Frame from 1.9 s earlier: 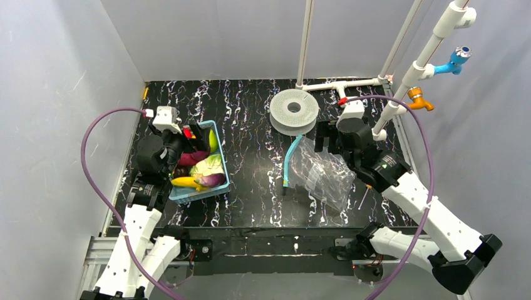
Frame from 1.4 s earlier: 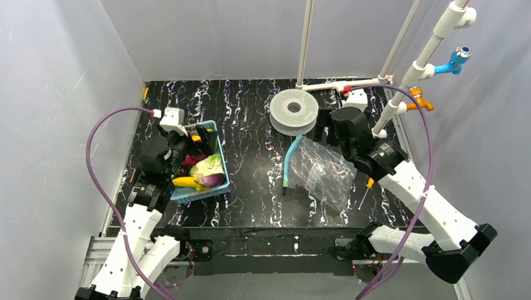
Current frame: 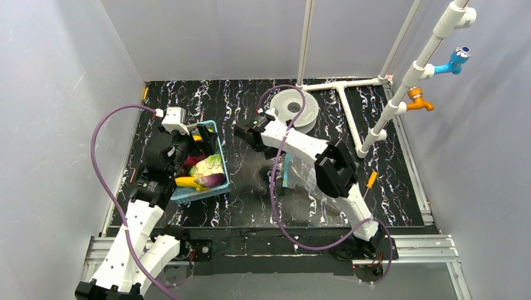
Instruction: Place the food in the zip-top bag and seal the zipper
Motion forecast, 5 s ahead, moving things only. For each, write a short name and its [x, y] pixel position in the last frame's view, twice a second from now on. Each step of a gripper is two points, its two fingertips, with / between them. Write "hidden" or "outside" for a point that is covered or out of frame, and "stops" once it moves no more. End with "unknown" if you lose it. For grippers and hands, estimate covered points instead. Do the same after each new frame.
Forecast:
clear zip-top bag with blue zipper: [319, 172] [319, 170] [323, 170] [327, 172] [327, 175] [324, 178] [322, 181] [312, 175] [304, 169] stops
robot's left gripper: [192, 129]/[216, 132] [192, 130]/[216, 132] [192, 130]/[216, 132] [192, 130]/[217, 132] [193, 130]/[217, 132] [193, 130]/[217, 132] [194, 130]/[218, 133] [196, 131]/[219, 133] [204, 146]/[228, 147] [190, 166]/[216, 165] [202, 176]/[223, 182]
robot's right gripper: [282, 153]/[303, 146] [288, 154]/[304, 146] [295, 150]/[301, 147] [297, 152]/[302, 149] [299, 156]/[306, 151] [306, 156]/[306, 156] [302, 150]/[302, 150] [289, 150]/[289, 150] stops

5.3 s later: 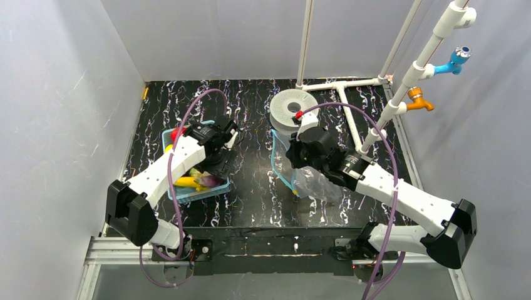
clear zip-top bag with blue zipper: [304, 168] [304, 168] [304, 168] [304, 168] [301, 169] [294, 171] [290, 170] [285, 171] [279, 177] stops
purple eggplant: [210, 180] [210, 180] [211, 179] [212, 173] [226, 168] [250, 163] [259, 164] [256, 163] [258, 169] [277, 188] [280, 189]
robot's left gripper: [207, 172]/[221, 179] [210, 174]/[221, 179] [212, 177]/[220, 181] [214, 166]/[222, 170] [241, 167]/[248, 167] [260, 159]/[265, 155] [257, 163]/[262, 157] [255, 158]/[260, 152] [249, 159]/[257, 149] [239, 160]/[253, 149] [219, 160]/[240, 156]
robot's right gripper: [287, 153]/[287, 153] [287, 153]/[287, 153] [287, 153]/[287, 153] [287, 153]/[287, 153] [285, 153]/[285, 153] [279, 154]/[279, 154] [276, 154]/[276, 154] [267, 157]/[267, 157] [263, 158]/[263, 158] [264, 157]/[264, 157] [272, 153]/[272, 153]

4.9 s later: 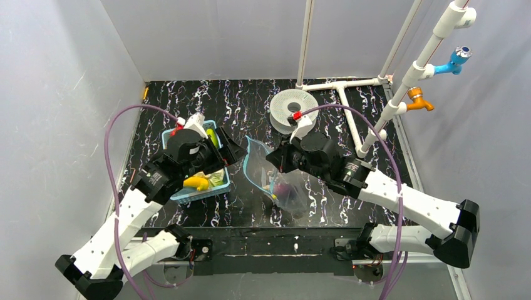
clear zip-top bag with blue zipper: [276, 177] [273, 171] [274, 173] [270, 169] [272, 173] [278, 175] [284, 166] [300, 164] stops
purple eggplant: [281, 190] [275, 187] [274, 189] [259, 189] [277, 201] [279, 191] [282, 184] [304, 176] [300, 180] stops
robot's left gripper: [227, 158]/[246, 152] [237, 163]/[252, 160] [257, 165]/[259, 165] [260, 157]/[260, 157] [262, 151]/[262, 151] [261, 170]/[261, 170] [260, 160]/[265, 159] [225, 162]/[245, 161] [190, 183]/[213, 176] [196, 187]/[212, 183] [202, 187]/[209, 186]
robot's right gripper: [267, 156]/[267, 156] [271, 150]/[271, 150] [275, 153]/[275, 153] [282, 142]/[282, 142] [287, 142]/[287, 142] [287, 149]/[287, 149] [292, 144]/[292, 144] [299, 143]/[299, 143] stops

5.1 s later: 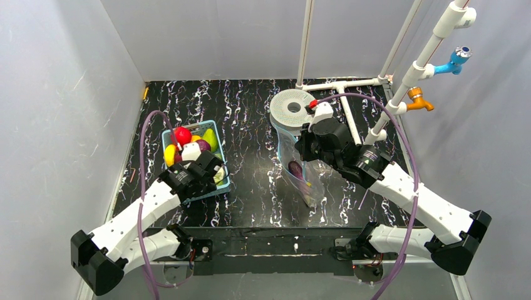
clear zip-top bag with blue zipper: [300, 167] [298, 167] [297, 167] [294, 168] [292, 169] [290, 170] [287, 176] stops
purple eggplant: [300, 180] [297, 180] [296, 181] [294, 180] [292, 181] [290, 185] [284, 190] [285, 183] stops
single yellow banana: hidden [197, 184] [216, 174] [252, 167] [275, 164] [278, 163] [276, 155] [281, 185] [283, 182] stops
red bell pepper: [181, 137] [174, 145] [172, 148] hidden hidden [172, 148] [172, 148] [172, 148] [172, 148] hidden [172, 148]
green pear: [210, 140] [204, 143] hidden hidden [199, 145] hidden hidden hidden hidden [199, 145] [199, 145]
orange vegetable: [190, 144] [185, 150] hidden hidden [183, 154] hidden hidden hidden hidden hidden hidden
robot's left gripper: [201, 188]/[209, 185] [207, 183]/[211, 182] [207, 176]/[211, 176] [228, 172]/[231, 173] [254, 171]/[255, 174] [265, 168]/[265, 171] [271, 164]/[273, 166] [273, 157]/[276, 160] [258, 157]/[270, 170] [222, 149]/[244, 160] [185, 158]/[213, 156]
robot's right gripper: [297, 144]/[297, 144] [296, 144]/[296, 144] [295, 144]/[295, 144] [292, 146]/[292, 146] [286, 149]/[286, 149] stops

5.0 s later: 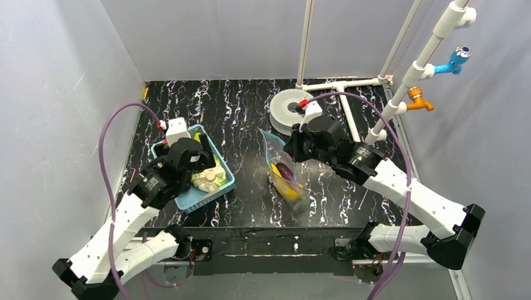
round purple onion: hidden [197, 157] [197, 157] [197, 156] [197, 155] [228, 153] [269, 158] [276, 164] [281, 171] [284, 177] [287, 182]
robot's left gripper: [182, 157]/[209, 153] [184, 152]/[208, 144] [184, 156]/[207, 151] [188, 158]/[206, 155] [191, 153]/[206, 151] [232, 141]/[241, 144] [272, 158]/[276, 167] [274, 163]/[282, 170] [274, 169]/[284, 176] [270, 166]/[283, 175] [248, 150]/[266, 162]

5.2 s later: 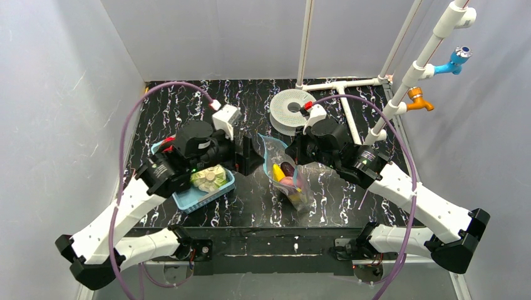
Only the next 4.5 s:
yellow banana bunch: hidden hidden hidden hidden [168, 172] [168, 172] [169, 172] [169, 171] [172, 166] [203, 147]
red bell pepper: [172, 148] hidden hidden hidden hidden hidden hidden hidden [182, 140] hidden
robot's left gripper: [245, 148]/[264, 159] [188, 147]/[217, 147] [165, 155]/[192, 149] [161, 166]/[185, 160] [159, 169]/[178, 163] [163, 171]/[176, 166] [165, 171]/[174, 168] [165, 170]/[172, 167] [171, 161]/[178, 157] [211, 149]/[216, 145]

